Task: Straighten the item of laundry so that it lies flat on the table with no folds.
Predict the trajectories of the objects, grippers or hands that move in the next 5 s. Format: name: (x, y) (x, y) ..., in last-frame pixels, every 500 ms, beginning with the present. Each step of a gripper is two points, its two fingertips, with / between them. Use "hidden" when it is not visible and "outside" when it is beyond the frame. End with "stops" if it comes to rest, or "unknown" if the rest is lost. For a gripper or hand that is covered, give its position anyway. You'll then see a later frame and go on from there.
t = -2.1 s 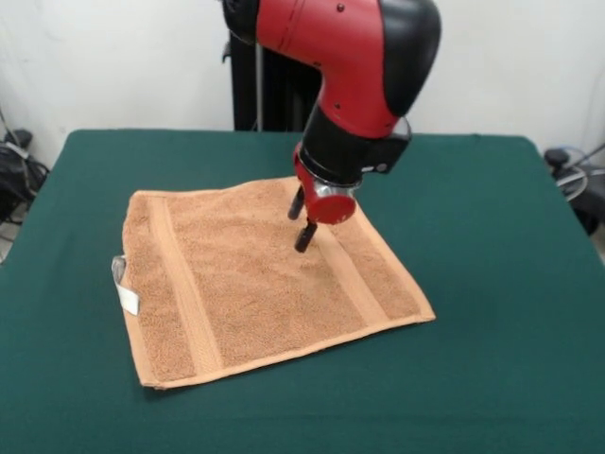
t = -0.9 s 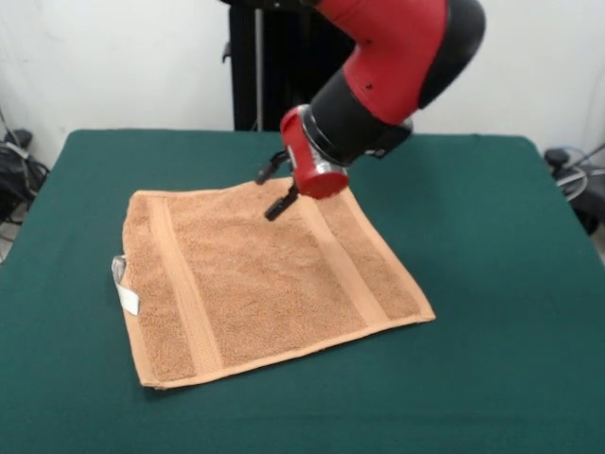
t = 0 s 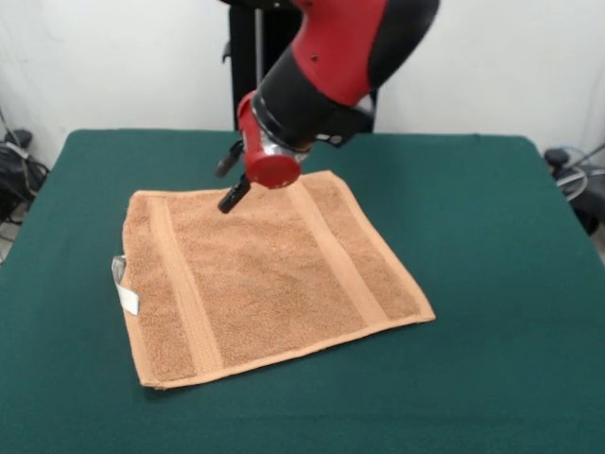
gripper: (222, 204)/(218, 178) (241, 225)/(241, 200) (277, 237)/(276, 212) (286, 229)/(285, 204) (287, 227)/(287, 203) (289, 229)/(289, 205) (295, 232)/(295, 208) (304, 235)/(303, 211) (305, 235)/(304, 211) (314, 235)/(313, 211) (362, 210)/(359, 185)

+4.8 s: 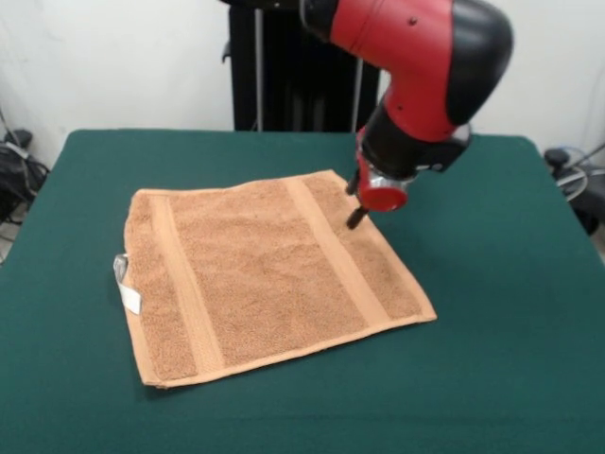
gripper: (345, 223)/(343, 199) (363, 208)/(361, 183) (355, 213)/(354, 188) (348, 219)/(347, 194) (349, 220)/(349, 195) (362, 221)/(361, 196) (395, 222)/(392, 198) (394, 235)/(391, 209) (391, 241)/(388, 215) (390, 244)/(387, 217) (390, 246)/(387, 219)

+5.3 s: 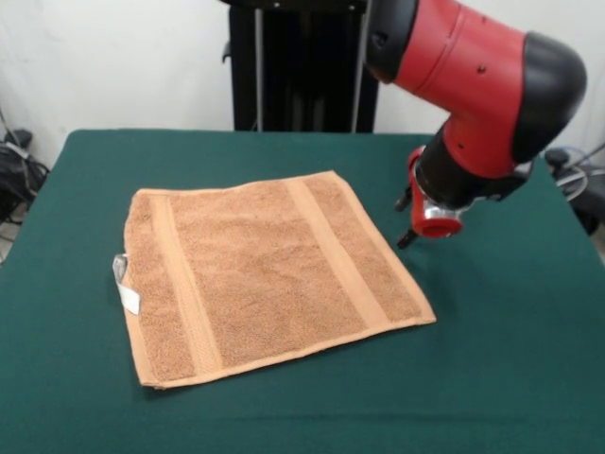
gripper: (395, 242)/(392, 215) (409, 231)/(405, 204) (403, 241)/(399, 213) (394, 261)/(391, 233) (392, 262)/(389, 235) (393, 263)/(390, 236) (392, 264)/(389, 236) (390, 266)/(387, 238) (393, 263)/(390, 235) (393, 264)/(391, 236) (402, 282)/(398, 253)

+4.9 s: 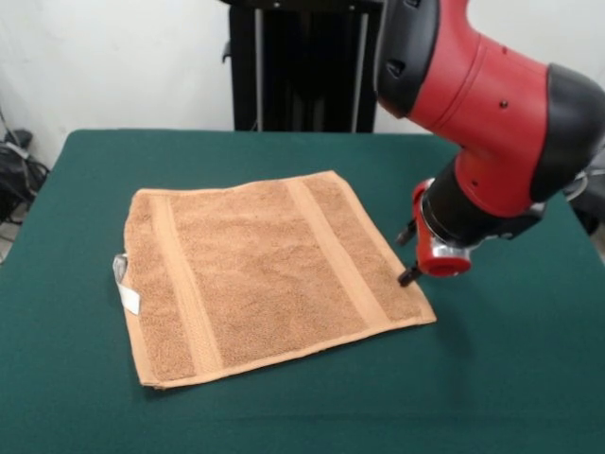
gripper: (399, 278)/(396, 249) (408, 289)/(405, 260) (409, 289)/(405, 260) (412, 286)/(409, 256) (419, 281)/(416, 251) (426, 289)/(422, 259) (432, 312)/(426, 281) (427, 317)/(422, 285) (426, 317)/(421, 285) (426, 316)/(421, 285) (432, 315)/(427, 283)

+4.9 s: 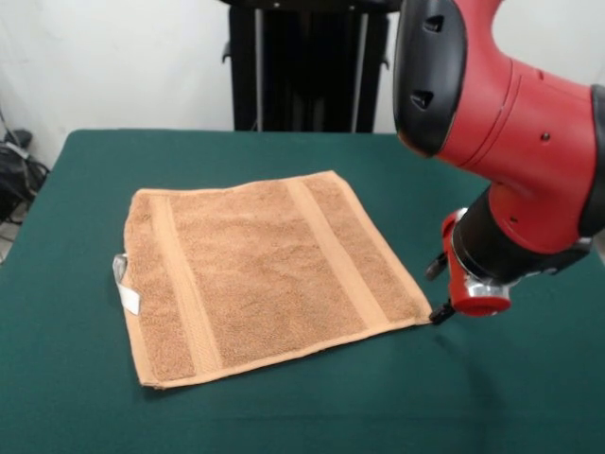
gripper: (431, 316)/(426, 283) (431, 315)/(426, 283) (426, 316)/(421, 284) (416, 319)/(412, 287) (413, 323)/(408, 291) (410, 308)/(410, 308) stops

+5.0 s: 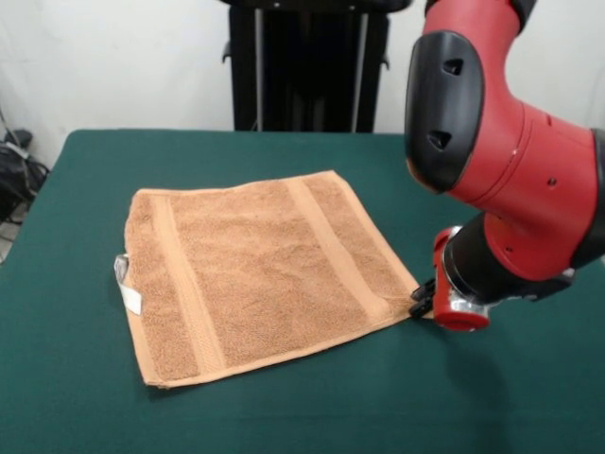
orange towel: (262, 274) (265, 275) (266, 275) (266, 275) (270, 276) (287, 279) (306, 283) (310, 284) (311, 284) (320, 287) (336, 290)
gripper: (411, 308)/(411, 308) (414, 308)/(414, 308) (416, 308)/(416, 308) (416, 308)/(416, 308) (417, 309)/(417, 309) (442, 313)/(442, 313) (464, 318)/(464, 318) (465, 318)/(465, 318) (468, 319)/(468, 319) (478, 322)/(478, 322) (494, 327)/(494, 327)

